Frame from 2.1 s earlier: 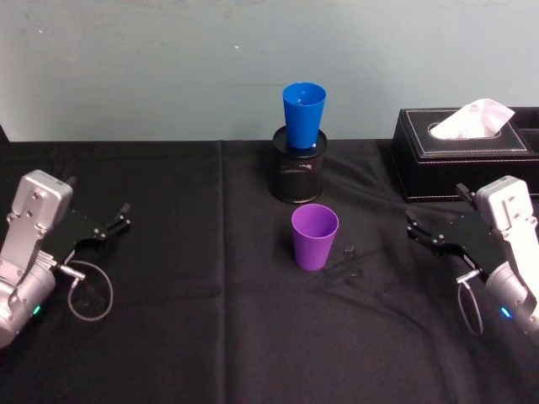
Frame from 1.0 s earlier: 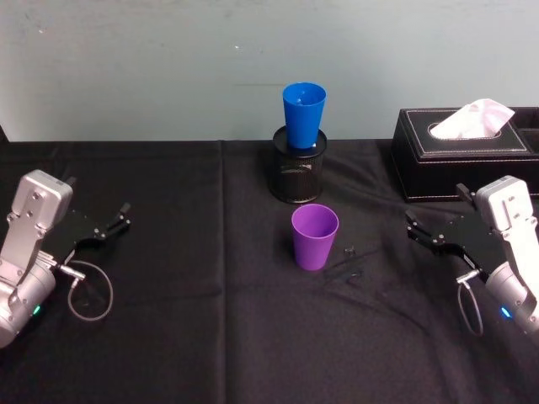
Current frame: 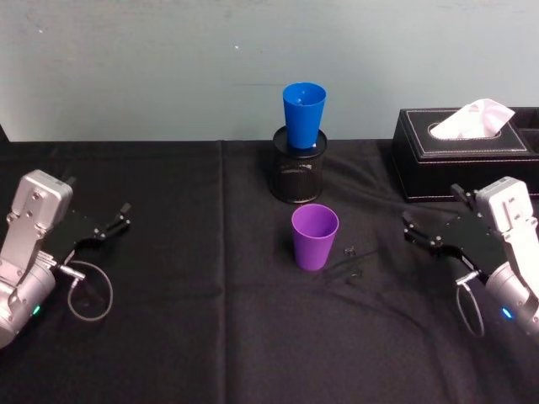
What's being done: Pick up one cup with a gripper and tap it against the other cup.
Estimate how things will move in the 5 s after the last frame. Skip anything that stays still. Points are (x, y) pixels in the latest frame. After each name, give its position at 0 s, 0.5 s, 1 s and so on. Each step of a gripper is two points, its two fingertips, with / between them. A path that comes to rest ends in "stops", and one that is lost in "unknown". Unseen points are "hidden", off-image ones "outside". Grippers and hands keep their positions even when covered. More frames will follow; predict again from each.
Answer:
purple plastic cup: (314, 236) (314, 236) (314, 236) (314, 236) (312, 234) (313, 234) (312, 230) (312, 222) (319, 200) stops
robot's right gripper: (407, 216)/(454, 189) (378, 236)/(416, 205) (337, 260)/(367, 224) (316, 254)/(345, 218) (297, 249)/(326, 217) (296, 246)/(325, 216) (296, 242)/(319, 219) (298, 228)/(320, 205) (304, 208)/(327, 184) stops

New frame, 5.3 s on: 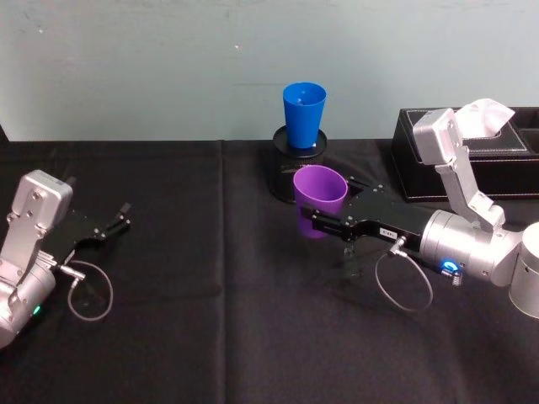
purple plastic cup: (319, 199) (319, 199) (319, 199) (319, 199) (319, 199) (319, 199) (319, 199) (319, 199) (319, 199) (319, 198) (314, 178)
robot's right gripper: (304, 207)/(328, 184) (304, 207)/(328, 184) (304, 207)/(328, 184) (304, 207)/(328, 184) (304, 207)/(328, 184) (304, 207)/(328, 184) (304, 207)/(328, 184) (304, 207)/(328, 184) (304, 207)/(328, 184) (304, 207)/(328, 184) (299, 186)/(322, 164)

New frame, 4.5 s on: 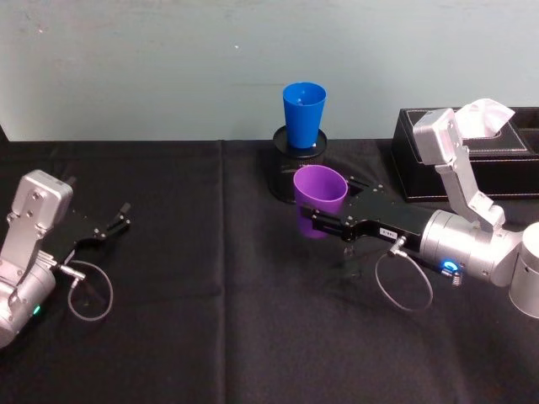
purple plastic cup: (319, 199) (314, 179) (311, 162) (309, 147) (309, 137) (310, 135) stops
robot's right gripper: (304, 207)/(328, 184) (299, 188)/(323, 166) (298, 163)/(322, 143) (295, 149)/(320, 132) (295, 139)/(320, 122) (294, 136)/(319, 120) stops

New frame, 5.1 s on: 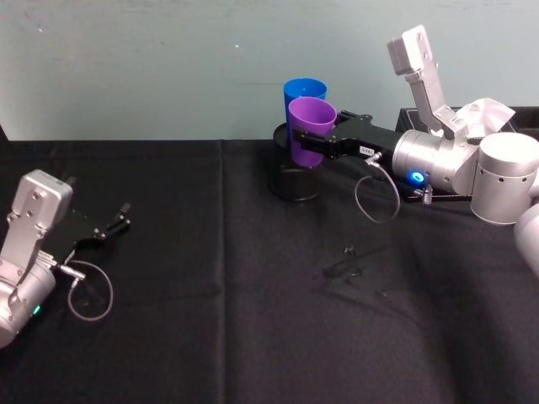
purple plastic cup: (310, 130) (310, 130) (310, 130) (310, 130) (310, 130) (310, 130) (310, 130) (310, 130) (310, 130) (310, 132) (310, 146)
robot's right gripper: (296, 132)/(321, 117) (296, 132)/(321, 117) (296, 132)/(321, 117) (296, 132)/(321, 117) (296, 132)/(321, 117) (296, 132)/(321, 117) (296, 132)/(321, 117) (296, 132)/(321, 117) (296, 132)/(321, 117) (296, 133)/(321, 118) (295, 149)/(320, 131)

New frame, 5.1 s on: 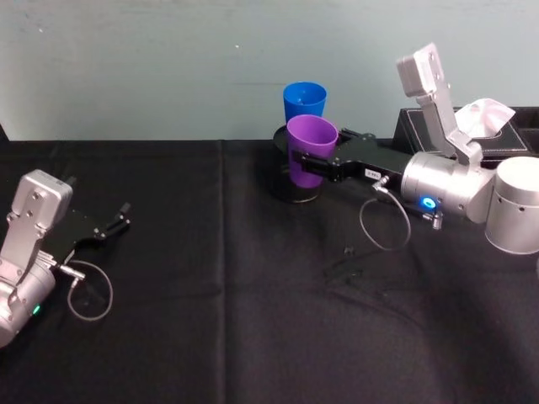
purple plastic cup: (310, 150) (312, 163) (316, 185) (323, 207) (331, 226) (327, 229) (322, 232) (318, 235) stops
robot's right gripper: (296, 153)/(320, 136) (297, 169)/(322, 148) (302, 190)/(327, 167) (310, 219)/(335, 195) (317, 233)/(342, 211) (309, 239)/(334, 216) (304, 238)/(329, 216) (303, 242)/(328, 221) (302, 246)/(336, 218) (313, 216)/(351, 187) (363, 211)/(409, 188)

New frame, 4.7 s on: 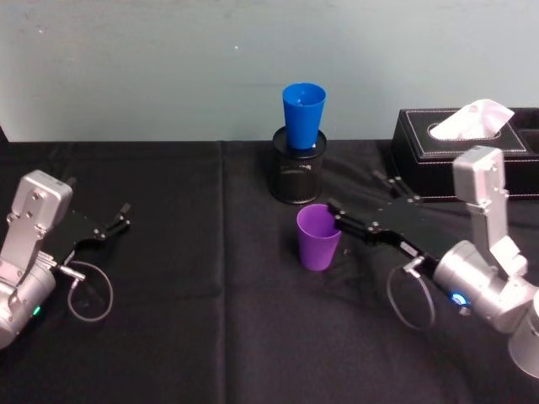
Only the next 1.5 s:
robot's right gripper: (333, 203)/(375, 176) (376, 215)/(422, 193) (375, 206)/(423, 187) (375, 206)/(423, 187)

